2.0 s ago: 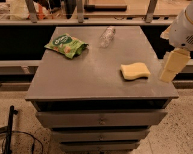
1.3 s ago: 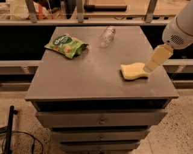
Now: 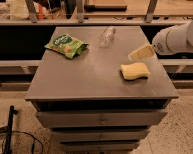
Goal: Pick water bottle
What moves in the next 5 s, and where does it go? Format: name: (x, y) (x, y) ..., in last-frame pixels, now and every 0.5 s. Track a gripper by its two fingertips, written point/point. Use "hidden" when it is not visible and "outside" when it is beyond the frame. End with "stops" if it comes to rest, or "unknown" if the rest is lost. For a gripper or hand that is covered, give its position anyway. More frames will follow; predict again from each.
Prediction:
clear plastic water bottle: (107, 37) (107, 37) (107, 37) (107, 37) (107, 37) (107, 37) (107, 36) (105, 35) (100, 34) (96, 33) (97, 33)
robot gripper: (129, 58)/(163, 32) (125, 54)/(160, 30) (119, 54)/(152, 33) (111, 56)/(142, 37) (102, 54)/(132, 37) (94, 52)/(124, 37) (89, 49)/(119, 36) (85, 46)/(114, 35) (84, 46)/(107, 36) (84, 45)/(101, 37) (85, 45)/(100, 38)

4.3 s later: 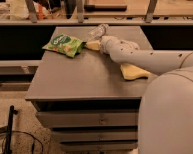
clear plastic water bottle: (96, 33) (96, 33) (97, 33) (98, 33) (99, 33) (101, 33) (103, 35) (112, 38) (114, 39) (115, 39) hidden
robot gripper: (84, 45)/(102, 37) (85, 45)/(100, 38) (85, 45)/(99, 38) (85, 44)/(99, 38) (85, 44)/(106, 36) (86, 40)/(115, 28) (89, 27)/(123, 9) (89, 14)/(102, 5) (91, 14)/(105, 5) (83, 17)/(93, 7) outside

